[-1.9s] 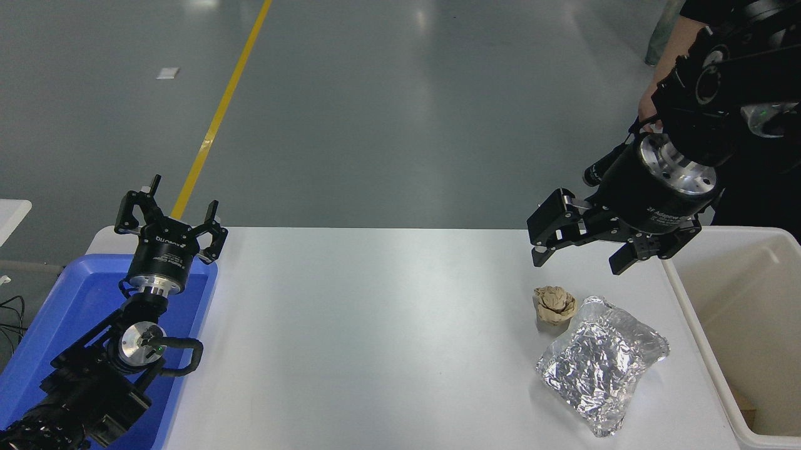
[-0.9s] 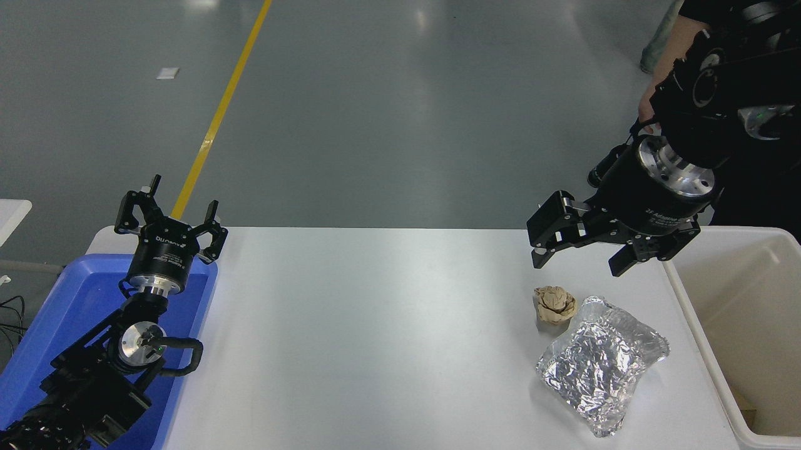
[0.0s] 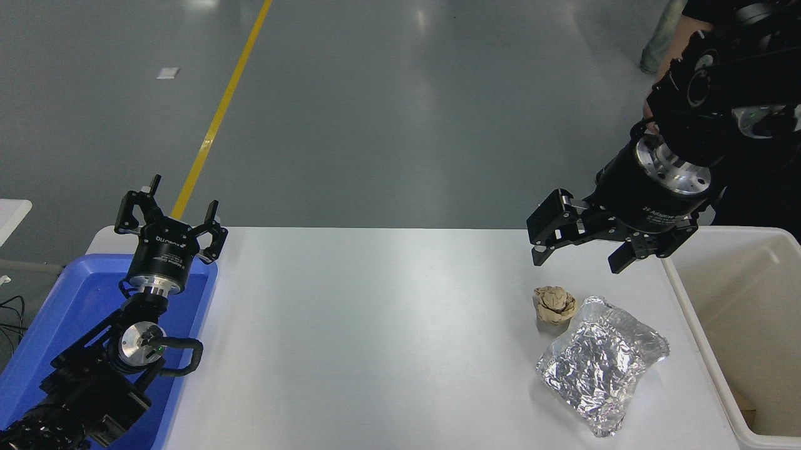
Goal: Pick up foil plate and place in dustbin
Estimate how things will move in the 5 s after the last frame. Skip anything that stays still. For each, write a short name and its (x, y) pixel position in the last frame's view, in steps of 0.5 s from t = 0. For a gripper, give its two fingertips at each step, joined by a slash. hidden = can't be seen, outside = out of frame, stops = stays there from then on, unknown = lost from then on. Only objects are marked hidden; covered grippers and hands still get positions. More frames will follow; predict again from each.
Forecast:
crumpled foil plate: (601, 363) (601, 363) (601, 363) (601, 363) (601, 363) (601, 363) (601, 363) (606, 366) (625, 358) (663, 301) (689, 234)
robot's right gripper: (541, 257)/(613, 265) (538, 238)/(608, 248) (572, 234)/(640, 246) (646, 262)/(711, 274) (661, 327)/(724, 348) (638, 365)/(694, 391) (626, 379)/(673, 406) (646, 392)/(646, 392) (646, 393)/(646, 393) (692, 342)/(692, 342) (726, 254)/(726, 254)

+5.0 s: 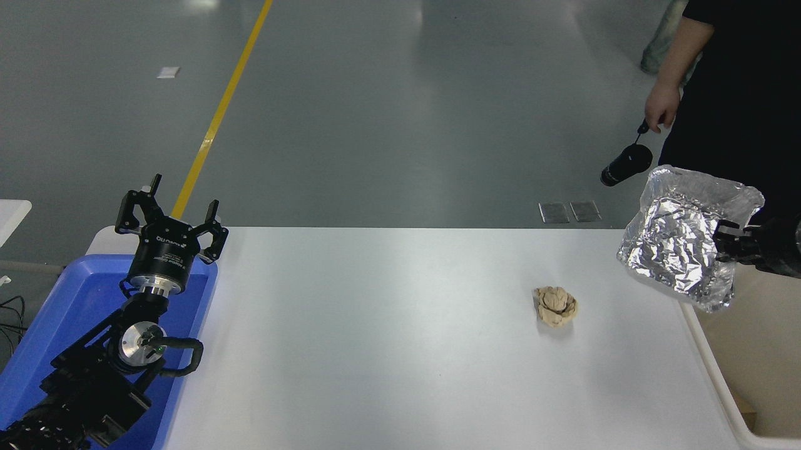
crumpled foil plate: (688, 236) (697, 156) (704, 137) (757, 143) (791, 207) (800, 266) (790, 298) (763, 333) hidden hidden hidden
robot's right gripper: (726, 255)/(726, 255) (733, 172)/(733, 172) (738, 156)/(738, 156) outside outside outside outside outside outside (679, 148)/(725, 175) (617, 117)/(668, 139)

